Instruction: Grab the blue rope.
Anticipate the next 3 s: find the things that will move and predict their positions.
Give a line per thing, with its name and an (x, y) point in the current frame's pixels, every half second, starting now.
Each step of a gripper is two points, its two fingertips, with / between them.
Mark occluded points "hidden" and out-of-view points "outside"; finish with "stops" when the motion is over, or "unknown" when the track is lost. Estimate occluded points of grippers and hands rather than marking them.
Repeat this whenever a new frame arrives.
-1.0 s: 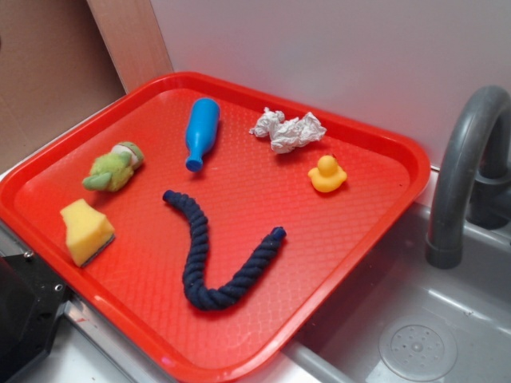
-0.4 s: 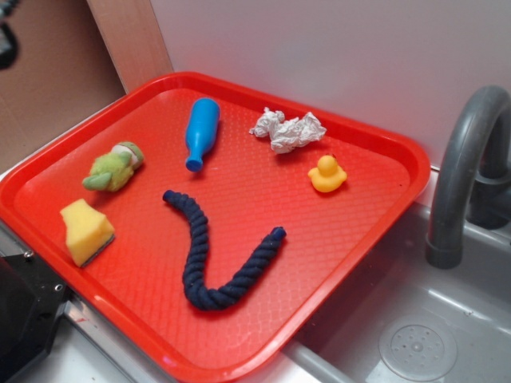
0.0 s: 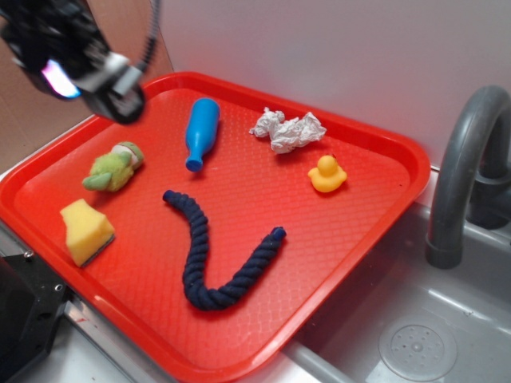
dark blue rope: (219, 258) (219, 258) (219, 258) (217, 258) (208, 255) (196, 198) (154, 124)
blue plastic bottle: (202, 132) (202, 132) (202, 132) (202, 132) (203, 132) (206, 130) (226, 127)
robot's right gripper: (78, 91)/(123, 107) (169, 166)/(221, 191) (215, 229)/(265, 260) (246, 265)/(294, 298) (240, 266)/(262, 284) (234, 225)/(250, 241) (180, 86)/(198, 96)

